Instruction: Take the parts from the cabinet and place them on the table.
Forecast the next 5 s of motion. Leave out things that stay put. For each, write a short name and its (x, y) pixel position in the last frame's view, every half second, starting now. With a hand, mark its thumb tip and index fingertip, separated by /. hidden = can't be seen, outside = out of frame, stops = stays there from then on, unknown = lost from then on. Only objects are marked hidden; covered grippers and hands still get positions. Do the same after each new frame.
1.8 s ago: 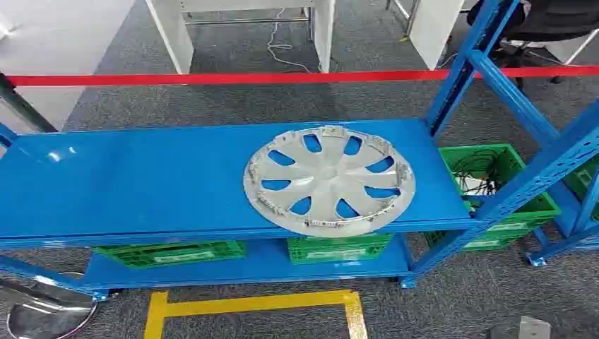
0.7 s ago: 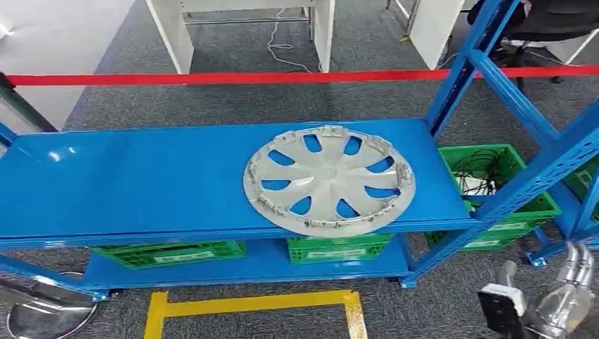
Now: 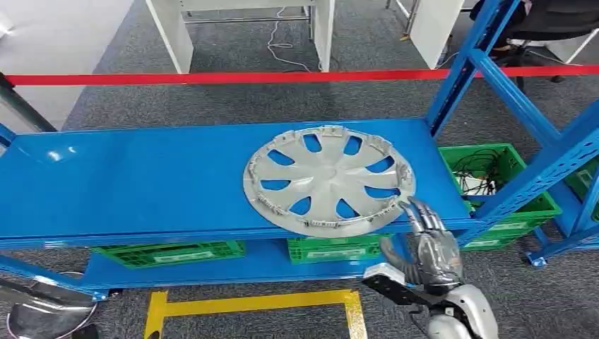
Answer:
silver wheel cover: (328, 181) (328, 181) (329, 180) (333, 178) (339, 177) (342, 178) (318, 200) (257, 205) (201, 210) (207, 216) (218, 217)
right robot hand: (385, 241)/(401, 203) (329, 251)/(320, 213) (336, 246)/(323, 212) (347, 238)/(333, 212) (359, 233)/(351, 208) (357, 233)/(348, 210) (328, 255)/(317, 226) (347, 292)/(346, 239) (371, 321)/(369, 266) (362, 315)/(371, 269) (344, 302)/(365, 260)
left robot hand: (156, 332)/(120, 338) (168, 329)/(130, 331) (172, 328)/(135, 329) (174, 328)/(136, 327) (174, 327)/(137, 327) (174, 327)/(137, 327) (165, 328)/(128, 332) (157, 327)/(120, 333) (152, 324)/(115, 331) (159, 322)/(121, 326) (164, 321)/(125, 322)

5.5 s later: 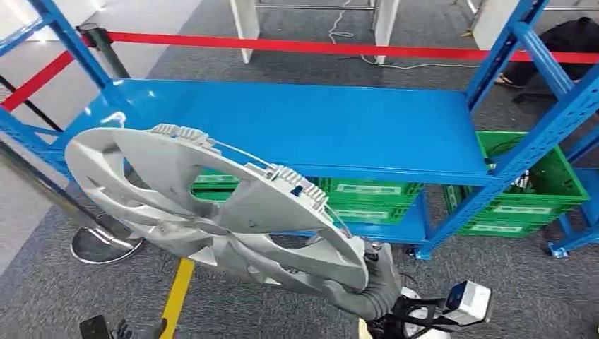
silver wheel cover: (217, 212) (217, 214) (218, 212) (221, 211) (217, 212) (215, 214) (214, 214) (210, 210) (217, 211) (210, 218) (204, 223)
right robot hand: (325, 286)/(350, 248) (320, 282)/(345, 247) (318, 280)/(344, 246) (317, 278)/(343, 245) (312, 280)/(339, 246) (309, 282)/(336, 247) (306, 283)/(333, 247) (301, 282)/(330, 245) (308, 283)/(335, 246) (296, 286)/(323, 248) (287, 288)/(314, 249)
left robot hand: (164, 320)/(124, 320) (164, 321)/(124, 323) (163, 329)/(123, 331) (162, 330)/(123, 332) (165, 331)/(124, 334) (166, 332)/(125, 336) (166, 332)/(126, 336) (164, 336)/(124, 338) (172, 333)/(132, 336) stops

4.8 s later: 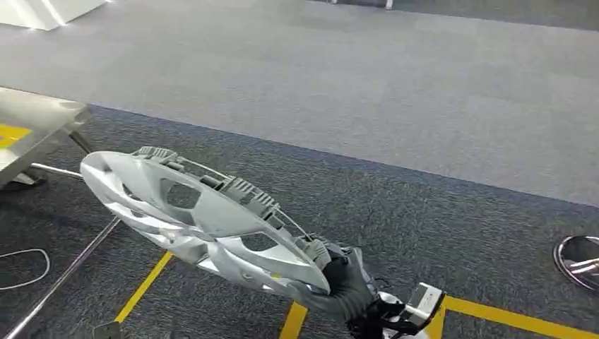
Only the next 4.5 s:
silver wheel cover: (205, 223) (202, 222) (202, 223) (202, 226) (202, 227) (203, 228) (196, 232) (193, 232) stops
right robot hand: (289, 288)/(316, 249) (284, 288)/(312, 249) (279, 289)/(308, 249) (276, 291)/(305, 250) (276, 292)/(304, 251) (274, 292)/(300, 251) (269, 295)/(289, 253) (266, 296)/(284, 253) (264, 296)/(280, 252) (263, 296)/(278, 252)

